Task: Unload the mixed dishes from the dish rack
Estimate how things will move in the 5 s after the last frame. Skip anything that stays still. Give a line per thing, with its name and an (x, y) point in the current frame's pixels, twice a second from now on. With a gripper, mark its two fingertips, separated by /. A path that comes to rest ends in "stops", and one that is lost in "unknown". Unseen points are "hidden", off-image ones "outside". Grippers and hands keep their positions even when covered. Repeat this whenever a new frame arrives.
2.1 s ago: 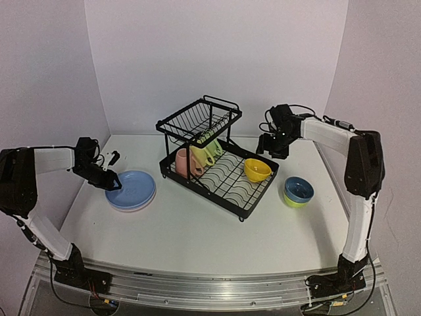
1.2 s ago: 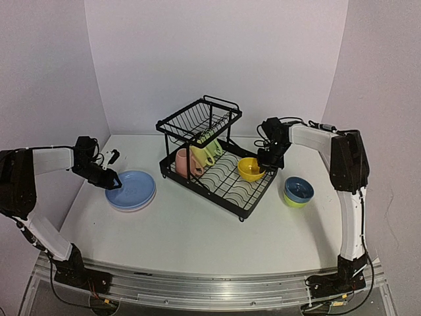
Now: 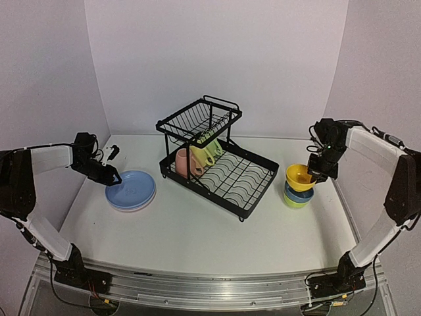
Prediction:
yellow bowl: (300, 178) (299, 185) (303, 187) stops
robot's left gripper: (113, 180)/(120, 181) (113, 179)/(120, 181) (113, 179)/(120, 181) (113, 179)/(120, 181) (113, 179)/(120, 181) (114, 175)/(122, 177) (113, 151)/(126, 160) (113, 148)/(127, 158) stops
robot's right gripper: (312, 181)/(313, 181) (309, 190)/(312, 191) (307, 188)/(318, 191) (312, 180)/(323, 182) (306, 187)/(320, 189) (309, 174)/(324, 177) (247, 147)/(259, 143) (212, 157)/(219, 150) (203, 167)/(209, 160) (198, 172)/(203, 166) (195, 167)/(197, 164)

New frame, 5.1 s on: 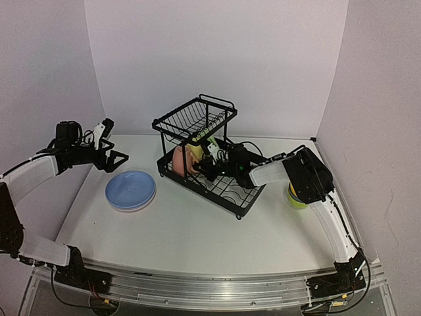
pink mug: (184, 161) (193, 165) (208, 168) (222, 166) (236, 163) (243, 158) (247, 156) (249, 154) (249, 151) (239, 168) (214, 197)
robot's left gripper: (113, 145)/(127, 157) (113, 145)/(127, 157) (113, 144)/(127, 158) (114, 140)/(126, 156) (126, 141)/(136, 163) (177, 144)/(185, 175) (223, 136)/(228, 166) (233, 142)/(235, 163) (239, 141)/(239, 142) (235, 148)/(235, 150) (213, 184)/(213, 185)
robot's right gripper: (195, 166)/(196, 165) (203, 169)/(205, 168) (221, 171)/(222, 170) (233, 172)/(234, 171) (243, 169)/(244, 170) (250, 164)/(252, 165) (255, 161)/(256, 163) (256, 160)/(257, 162) (255, 159)/(255, 161) (250, 159)/(254, 170) (253, 164)/(265, 181)

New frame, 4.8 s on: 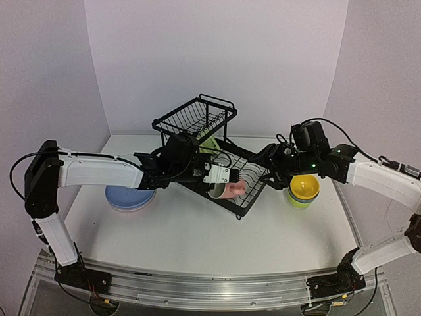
pink mug: (226, 187) (194, 210) (157, 223) (159, 226) stops
yellow mug: (197, 153) (197, 153) (197, 153) (197, 153) (197, 153) (196, 152) (196, 152) (196, 151) (200, 155) (214, 163) (233, 164)
robot's left gripper: (225, 170)/(225, 172) (197, 196)/(196, 197) (155, 210)/(155, 212) (156, 212)/(156, 216) (160, 194)/(160, 211) (149, 157)/(156, 188) (149, 152)/(158, 183) (150, 152)/(159, 183) (151, 152)/(159, 183) (154, 146)/(161, 179) (169, 133)/(177, 166)
robot's right gripper: (250, 161)/(259, 178) (255, 158)/(269, 174) (250, 160)/(267, 166) (237, 166)/(253, 166) (226, 169)/(238, 163) (212, 161)/(221, 154) (205, 160)/(213, 153) (204, 158)/(207, 156) (209, 161)/(210, 160) (223, 168)/(225, 168) (237, 169)/(239, 171)

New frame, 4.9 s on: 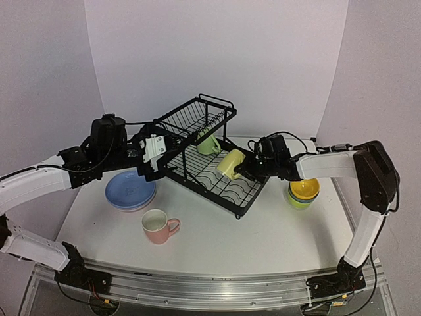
yellow mug: (231, 165) (245, 159) (241, 156) (238, 155) (228, 158) (200, 163) (133, 159) (87, 181) (83, 199) stops
robot's left gripper: (168, 134)/(176, 167) (200, 137)/(205, 168) (220, 132)/(222, 160) (225, 137)/(226, 156) (226, 133)/(226, 135) (201, 167)/(201, 169) (133, 149)/(134, 151) (70, 178)/(71, 178) (74, 199)/(76, 200) (75, 200)/(81, 202) (70, 185)/(81, 188)
robot's right gripper: (236, 169)/(237, 170) (251, 163)/(252, 165) (246, 159)/(247, 161) (241, 159)/(243, 161) (239, 153)/(240, 156) (246, 133)/(260, 153) (244, 143)/(266, 150) (234, 149)/(252, 149) (224, 157)/(239, 154) (216, 157)/(231, 152) (217, 154)/(230, 149)

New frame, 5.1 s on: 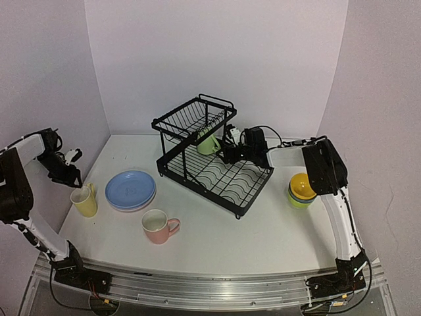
light green mug: (207, 142) (207, 142) (207, 143) (212, 146) (225, 156) (235, 160) (240, 152) (245, 148) (243, 150) (237, 164) (228, 219)
robot's left gripper: (69, 183)/(81, 186) (73, 166)/(84, 169) (75, 162)/(86, 165) (79, 154)/(89, 157) (99, 132)/(108, 145) (161, 133)/(165, 159) (225, 136)/(225, 163) (226, 129)/(227, 149) (233, 132)/(234, 138) (235, 142)/(235, 145) (229, 213)/(229, 216)
robot's right gripper: (218, 154)/(230, 149) (215, 149)/(224, 145) (214, 146)/(215, 146) (219, 153)/(220, 153) (233, 161)/(234, 162) (239, 160)/(240, 162) (246, 153)/(247, 154) (249, 149)/(250, 151) (247, 146)/(247, 148) (252, 137)/(260, 157) (277, 142)/(298, 159)

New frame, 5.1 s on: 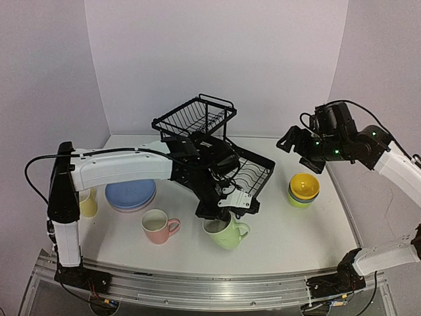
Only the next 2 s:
light green mug: (226, 232) (216, 234) (217, 240) stops
robot's left gripper: (227, 217)/(226, 220) (216, 223)/(216, 225) (220, 220)/(216, 234) (216, 164)/(219, 188) (116, 122)/(135, 129)
robot's right gripper: (278, 144)/(300, 160) (284, 155)/(308, 167) (285, 159)/(309, 170) (288, 164)/(314, 168) (306, 159)/(331, 162)

